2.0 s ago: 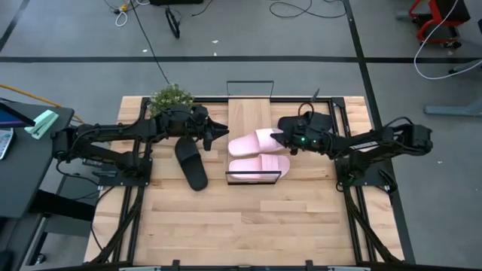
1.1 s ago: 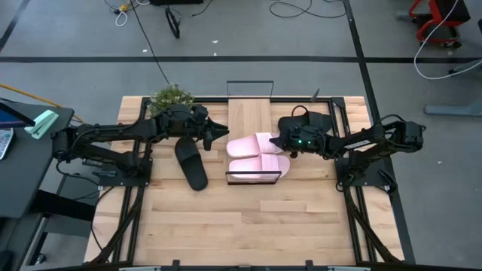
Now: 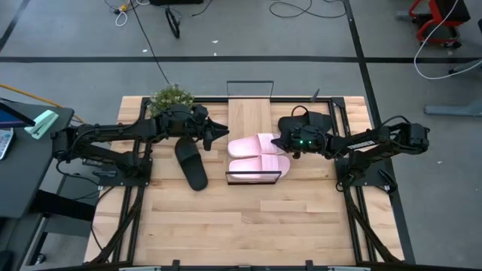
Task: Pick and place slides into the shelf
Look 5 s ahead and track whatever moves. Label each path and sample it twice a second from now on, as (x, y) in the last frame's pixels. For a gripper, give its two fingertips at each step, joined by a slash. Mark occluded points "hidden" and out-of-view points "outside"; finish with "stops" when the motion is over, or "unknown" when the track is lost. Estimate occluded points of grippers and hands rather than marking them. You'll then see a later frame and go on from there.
robot's right gripper: (270, 142)/(271, 143) (272, 141)/(273, 143) (289, 136)/(291, 138) (309, 124)/(311, 126) (322, 124)/(326, 125) (320, 120)/(325, 120) (315, 118)/(320, 119) (315, 119)/(320, 120) (318, 117)/(327, 120) (314, 118)/(325, 121) (313, 121)/(325, 124)

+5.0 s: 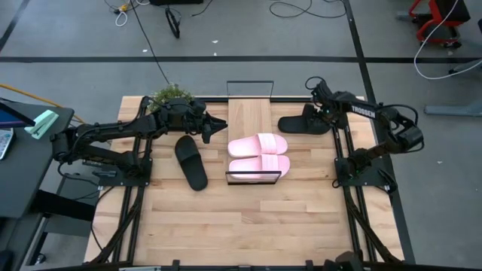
black slide sandal: (305, 124) (302, 123) (301, 122) (301, 122) (301, 122) (300, 121) (299, 121) (302, 114) (310, 101) (308, 95) (297, 101)
robot's right gripper: (313, 121)/(325, 124) (308, 121)/(317, 125) (311, 117)/(314, 119) (312, 116)/(319, 119) (313, 115)/(323, 120) (308, 117)/(316, 123) (311, 119)/(312, 120) (312, 112)/(312, 112) (318, 99)/(319, 99) (320, 91)/(320, 91) (302, 104)/(302, 104)

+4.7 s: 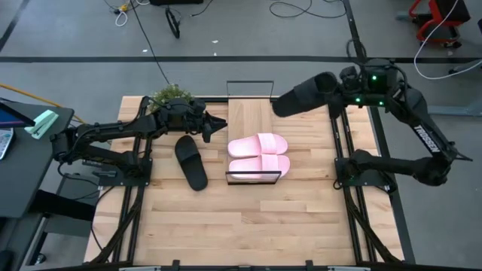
black slide sandal: (305, 95) (292, 106) (278, 117) (267, 126) (267, 127) (270, 134) (265, 138) (262, 138) (264, 130) stops
robot's left gripper: (226, 121)/(228, 124) (227, 119)/(229, 123) (229, 111)/(230, 116) (236, 107)/(234, 113) (256, 108)/(252, 113) (255, 106)/(249, 117) (254, 110)/(251, 124) (258, 116)/(255, 131) (253, 112)/(251, 126) stops
robot's right gripper: (314, 94)/(314, 94) (296, 113)/(296, 112) (283, 121)/(283, 121) (279, 121)/(279, 120) (280, 124)/(280, 124) (281, 130)/(281, 130) (272, 134)/(272, 134) (270, 133)/(270, 133) (272, 126)/(272, 126) stops

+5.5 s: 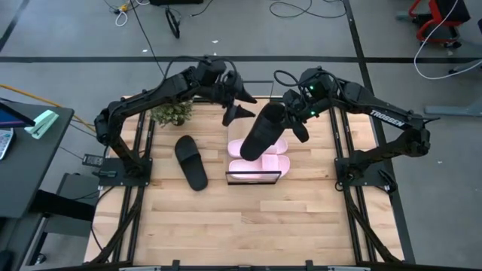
black slide sandal: (264, 131) (261, 130) (260, 127) (259, 126) (256, 109) (252, 95) (246, 99) (243, 100) (246, 95) (244, 96) (243, 97)
robot's left gripper: (256, 104)/(255, 116) (268, 102)/(268, 112) (270, 100)/(271, 107) (271, 101)/(271, 103) (264, 80)/(266, 82) (244, 72)/(246, 72) (213, 91)/(214, 90) (214, 94)/(215, 93) (220, 95)/(220, 94) stops
robot's right gripper: (273, 127)/(272, 127) (271, 126)/(271, 126) (269, 124)/(269, 124) (269, 124)/(268, 123) (275, 115)/(277, 108) (296, 99)/(300, 92) (298, 101)/(302, 94) (297, 102)/(301, 95) (297, 102)/(300, 95) (294, 105)/(298, 99) (294, 106)/(298, 100)

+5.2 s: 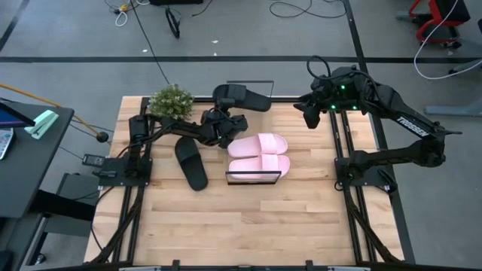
robot's left gripper: (217, 97)/(218, 96) (217, 98)/(217, 96) (215, 96)/(216, 94) (217, 96)/(218, 95) (219, 97)/(220, 94) (219, 97)/(221, 94) (218, 96)/(220, 93) (220, 97)/(221, 94) (222, 98)/(224, 94) (223, 100)/(226, 94) (226, 104)/(229, 97)

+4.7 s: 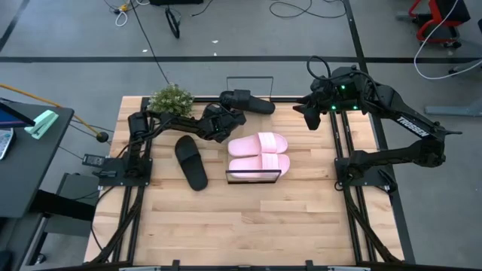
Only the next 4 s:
robot's left gripper: (224, 101)/(227, 95) (225, 107)/(229, 99) (225, 110)/(229, 101) (224, 113)/(230, 101) stops

